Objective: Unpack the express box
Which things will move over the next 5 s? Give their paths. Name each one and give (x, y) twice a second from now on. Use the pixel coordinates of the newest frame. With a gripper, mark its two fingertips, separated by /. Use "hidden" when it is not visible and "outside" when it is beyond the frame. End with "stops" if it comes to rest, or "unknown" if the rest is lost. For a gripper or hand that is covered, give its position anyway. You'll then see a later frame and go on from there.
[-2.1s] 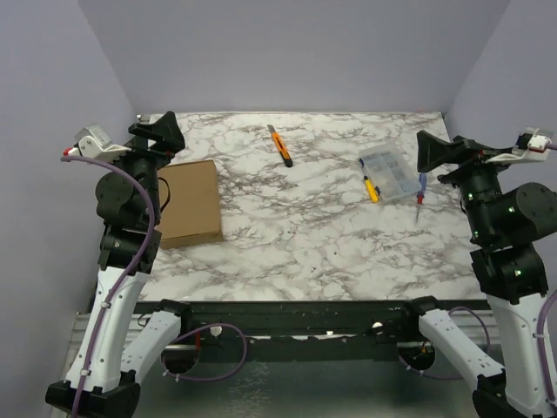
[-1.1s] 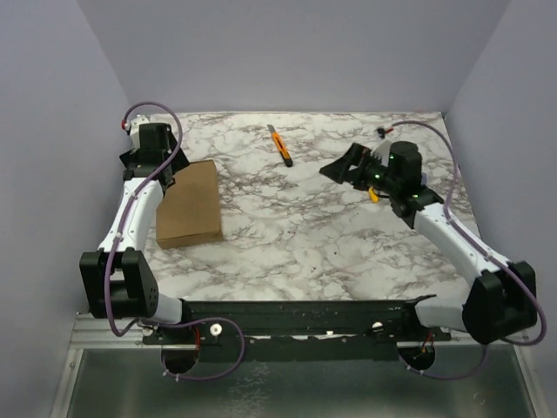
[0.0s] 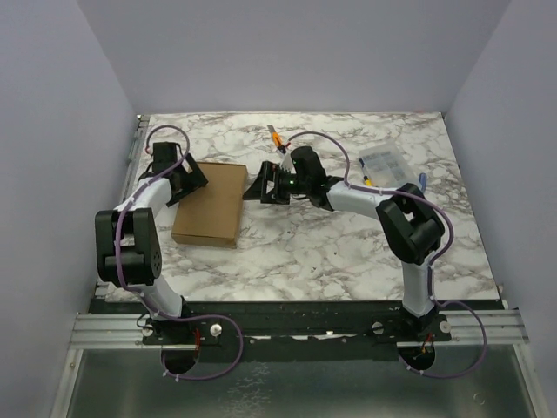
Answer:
brown cardboard box: (210, 205) (248, 225) (266, 234) (266, 233) (265, 227) (269, 221) stops
robot's left gripper: (181, 198)/(204, 183) (225, 211)/(248, 200) (236, 218)/(260, 209) (234, 228)/(250, 220) (244, 223)/(257, 214) (245, 218)/(257, 210) (246, 231)/(262, 222) (228, 223)/(248, 210) (231, 180)/(253, 174) (265, 182)/(294, 185) (269, 194)/(299, 199)
robot's right gripper: (244, 197)/(260, 202) (272, 216)/(291, 220) (290, 227)/(310, 231) (288, 230)/(302, 234) (283, 217)/(297, 221) (277, 204)/(293, 209) (241, 197)/(254, 199) (235, 182)/(250, 182) (293, 163)/(323, 157) (326, 184)/(358, 183) (322, 192)/(353, 192)

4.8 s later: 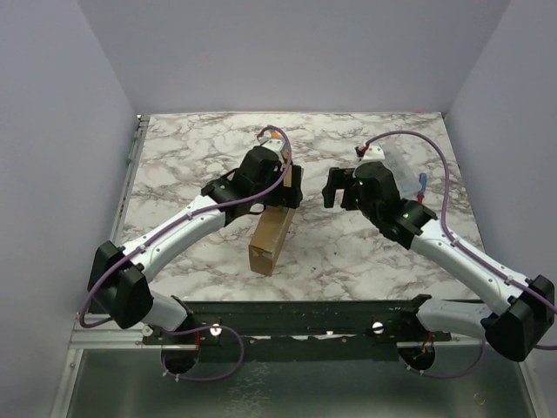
brown cardboard box: (274, 220) (270, 220) (256, 218) (252, 218) stops
orange utility knife: (280, 145) (280, 145) (280, 145) (280, 145) (280, 145) (280, 145) (280, 145) (280, 144) (295, 145) (327, 160) (340, 162)
robot's left gripper: (272, 192)/(302, 197) (262, 192)/(289, 196) (245, 191)/(267, 192) (236, 192)/(269, 192) (227, 153)/(263, 152) (222, 130)/(261, 131) (215, 136)/(254, 138) (201, 146)/(239, 145) (194, 145)/(232, 141) (206, 145)/(244, 144) (268, 153)/(295, 154)
robot's right gripper: (324, 190)/(355, 189) (318, 196)/(348, 195) (305, 186)/(333, 185) (289, 154)/(314, 153) (281, 153)/(303, 148) (278, 158)/(298, 152) (278, 159)/(289, 155) (282, 159)/(287, 157) (294, 145)/(299, 143) (330, 181)/(336, 180) (357, 180)/(363, 179)

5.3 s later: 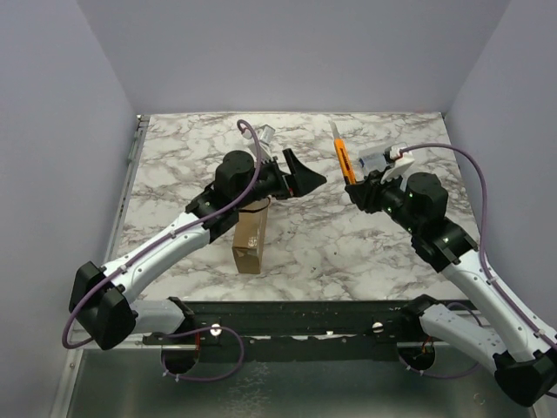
orange utility knife: (345, 161) (343, 167) (346, 167) (343, 165) (339, 162) (329, 160) (324, 160) (326, 152) (342, 138) (341, 181) (331, 226)
robot's left gripper: (305, 180)/(325, 178) (328, 171)/(340, 166) (344, 168)/(351, 163) (352, 160)/(354, 159) (341, 153)/(343, 152) (333, 152)/(334, 151) (329, 151)/(329, 149) (323, 155)/(326, 153) (266, 165)/(282, 161) (283, 143)/(305, 163) (316, 197)/(327, 221)
robot's right gripper: (349, 185)/(355, 183) (348, 192)/(354, 190) (352, 193)/(357, 190) (349, 195)/(368, 188) (340, 190)/(350, 193) (346, 181)/(343, 180) (342, 178)/(340, 178) (336, 179)/(336, 180) (356, 143)/(360, 144) (352, 195)/(356, 192) (344, 228)/(347, 223)

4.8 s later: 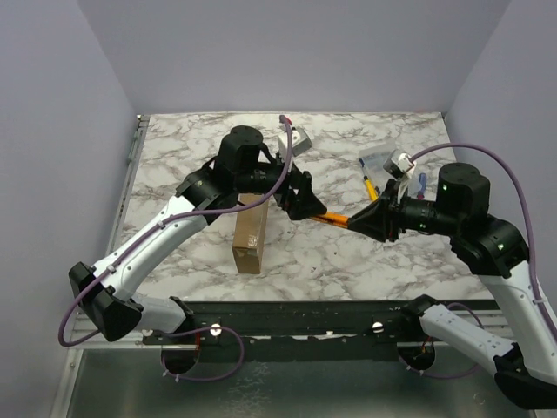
orange utility knife: (335, 219) (326, 231) (319, 234) (324, 214) (322, 203) (324, 201) (324, 202) (324, 200) (305, 204) (280, 212) (256, 221)
robot's left gripper: (313, 187)/(327, 210) (311, 216)/(317, 243) (305, 237)/(306, 242) (308, 228)/(309, 231) (316, 217)/(317, 220) (319, 215)/(319, 218) (313, 205)/(320, 218) (245, 165)/(275, 166) (236, 170)/(267, 174) (243, 180)/(272, 187) (244, 184)/(269, 191)
robot's right gripper: (348, 223)/(350, 218) (339, 231)/(341, 227) (337, 234)/(339, 230) (327, 222)/(343, 205) (324, 198)/(329, 185) (329, 192)/(327, 181) (327, 188)/(327, 185) (326, 186)/(328, 183) (301, 194)/(302, 190) (273, 204)/(274, 199) (246, 217)/(247, 211)

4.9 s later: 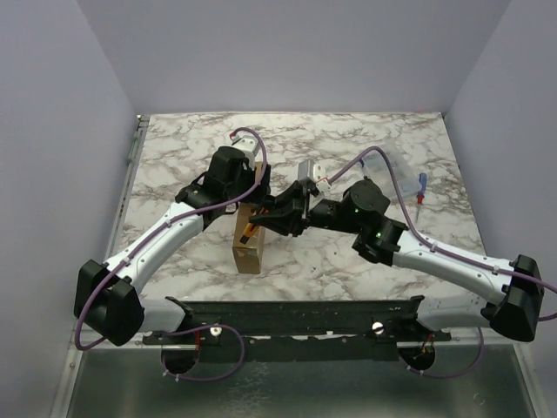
orange utility knife: (257, 220) (251, 224) (248, 227) (247, 231) (247, 232) (247, 234) (250, 236) (257, 238) (273, 239) (281, 239) (283, 237)
robot's right gripper: (250, 215)/(251, 210) (242, 219)/(243, 213) (239, 225)/(240, 219) (238, 230)/(239, 224) (238, 229)/(239, 222) (239, 231)/(240, 225) (241, 231)/(243, 225) (252, 236)/(254, 230) (260, 237)/(262, 232) (270, 236)/(273, 231) (272, 237)/(274, 232)

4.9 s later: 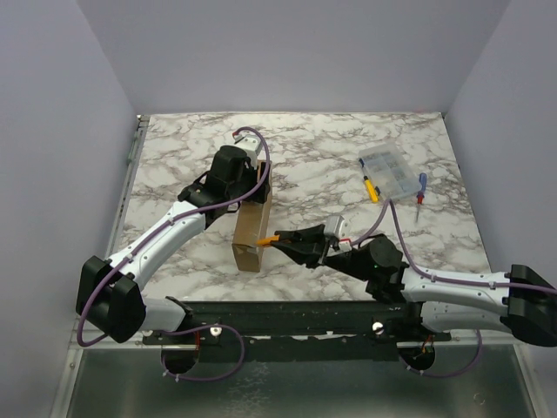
brown cardboard box: (252, 216) (251, 215) (251, 215) (251, 215) (250, 215) (255, 226) (258, 231) stops
orange utility knife: (285, 238) (274, 236) (276, 235) (281, 224) (315, 197) (337, 185) (326, 184) (317, 185) (314, 188) (312, 190) (310, 192)
robot's left gripper: (248, 183)/(268, 188) (248, 182)/(268, 188) (248, 182)/(267, 188) (248, 182)/(268, 188) (247, 183)/(269, 190) (268, 199)/(284, 214) (273, 209)/(286, 226) (276, 213)/(287, 232) (275, 213)/(286, 232) stops
robot's right gripper: (272, 237)/(275, 232) (262, 235)/(264, 230) (264, 235)/(266, 230) (260, 227)/(262, 221) (307, 192)/(311, 187) (338, 175)/(343, 173) (314, 176)/(319, 174) (311, 175)/(316, 173) (308, 181)/(312, 178) (306, 181)/(311, 178) (303, 186)/(308, 182)

